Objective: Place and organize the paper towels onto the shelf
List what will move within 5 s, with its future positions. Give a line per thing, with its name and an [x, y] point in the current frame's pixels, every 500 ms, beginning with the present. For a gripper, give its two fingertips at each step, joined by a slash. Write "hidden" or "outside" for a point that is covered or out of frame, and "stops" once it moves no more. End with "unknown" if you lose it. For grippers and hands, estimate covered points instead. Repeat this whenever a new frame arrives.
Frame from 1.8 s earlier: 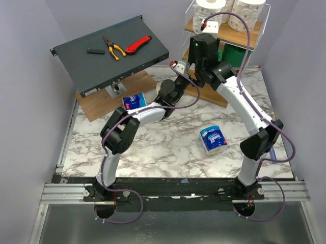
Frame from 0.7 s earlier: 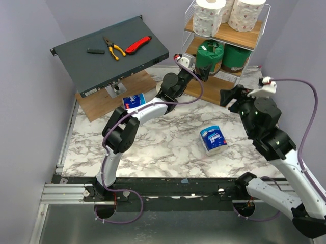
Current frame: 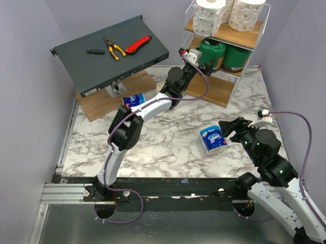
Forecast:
green wrapped paper roll: [212, 54] [210, 53] [206, 50] [206, 50] [206, 50] [206, 50] [208, 50] stops
robot's left gripper: [197, 48]/[213, 57] [194, 47]/[211, 54] [190, 46]/[206, 52] [188, 54]/[204, 60] [187, 48]/[203, 54] [192, 43]/[208, 49] [194, 47]/[209, 53] [197, 50]/[212, 56] [197, 53]/[211, 59] [187, 58]/[202, 65] [174, 76]/[192, 82]

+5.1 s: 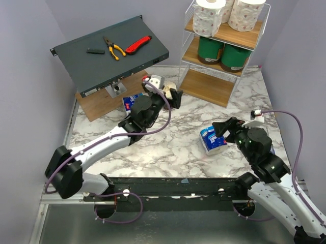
cream paper roll with brown base: [166, 95] [166, 95] [166, 95] [166, 95] [166, 95] [166, 95] [166, 95] [166, 95] [168, 98] [172, 104] [181, 115]
robot's left gripper: [164, 85]/[182, 90] [135, 116]/[154, 114] [123, 130]/[139, 123] [127, 138]/[141, 131] [127, 141]/[140, 135] [128, 142]/[140, 135] [129, 143]/[141, 136] [129, 142]/[141, 136] [130, 142]/[142, 136] [131, 142]/[142, 136] [134, 142]/[146, 136]
robot's right gripper: [214, 122]/[227, 126] [207, 119]/[220, 126] [192, 118]/[205, 122] [173, 102]/[187, 102] [158, 95]/[170, 90] [154, 96]/[165, 89] [153, 96]/[164, 90] [155, 96]/[164, 91] [158, 95]/[164, 92] [165, 101]/[169, 98] [178, 112]/[182, 110]

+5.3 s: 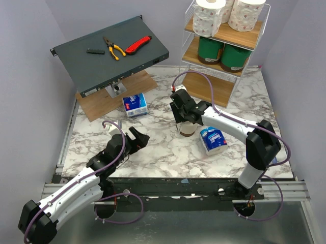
cream paper roll with brown base: [187, 123] [187, 123] [187, 123] [188, 122] [193, 111] [203, 94] [212, 91] [217, 93] stops
robot's left gripper: [136, 142]/[148, 136] [139, 139]/[151, 133] [142, 137]/[154, 132] [142, 137]/[155, 132] [143, 137]/[155, 132] [142, 136]/[154, 132] [142, 137]/[154, 133] stops
robot's right gripper: [178, 117]/[187, 114] [180, 119]/[190, 115] [177, 119]/[187, 114] [178, 121]/[185, 119] [182, 110]/[187, 108] [197, 89]/[202, 88] [204, 89]/[209, 89] [208, 90]/[212, 90] [212, 89]/[217, 89] [211, 89]/[218, 89] [208, 89]/[221, 90]

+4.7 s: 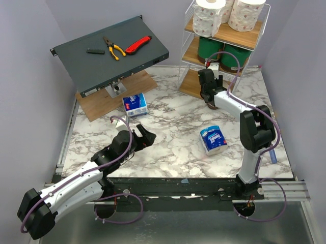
robot's left gripper: [142, 139]/[155, 135] [143, 140]/[156, 135] [146, 133]/[159, 129] [168, 107]/[182, 107] [193, 89]/[201, 92] [202, 94]/[210, 95] [203, 97]/[208, 96] [206, 98]/[210, 97] [212, 96]/[215, 94] [215, 94]/[219, 92] [216, 94]/[220, 92]
robot's right gripper: [209, 89]/[219, 89] [207, 87]/[222, 88] [202, 88]/[218, 91] [215, 111]/[230, 116] [224, 116]/[237, 121] [225, 115]/[238, 121] stops

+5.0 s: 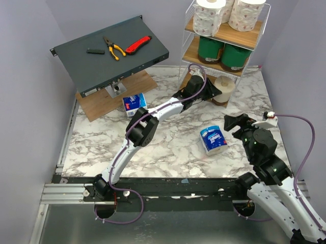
blue tissue pack: [213, 140] [213, 140] [213, 140] [213, 140] [213, 140] [212, 140] [200, 141] [186, 143] [177, 145] [175, 146] [174, 147]
robot's left gripper: [216, 94]/[220, 92] [212, 98]/[215, 96] [197, 93]/[202, 92] [169, 121]/[178, 120] [159, 133]/[167, 133] [157, 135]/[165, 135] [157, 135]/[166, 135] [155, 135]/[163, 135] [147, 136]/[155, 135] [148, 137]/[156, 137] [149, 139]/[158, 139]
robot's right gripper: [226, 115]/[240, 121] [226, 115]/[240, 121] [221, 114]/[236, 121] [214, 122]/[229, 130] [214, 127]/[228, 136] [209, 128]/[224, 136] [199, 129]/[214, 133] [180, 132]/[193, 132] [177, 130]/[190, 130] [189, 134]/[202, 138] [191, 136]/[203, 141]

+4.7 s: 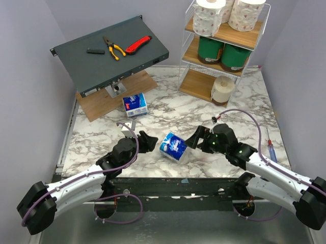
cream paper roll with brown base: [223, 90] [223, 90] [223, 90] [223, 90] [223, 90] [223, 90] [223, 90] [223, 90] [223, 90] [217, 96] [211, 103]
robot's right gripper: [185, 142]/[197, 145] [197, 121]/[212, 126] [196, 107]/[213, 106] [201, 97]/[218, 96] [207, 92]/[223, 91] [209, 91]/[224, 90] [209, 92]/[223, 90] [213, 91]/[220, 90] [216, 90]/[219, 90] [212, 93]/[214, 93] [203, 103]/[207, 103]

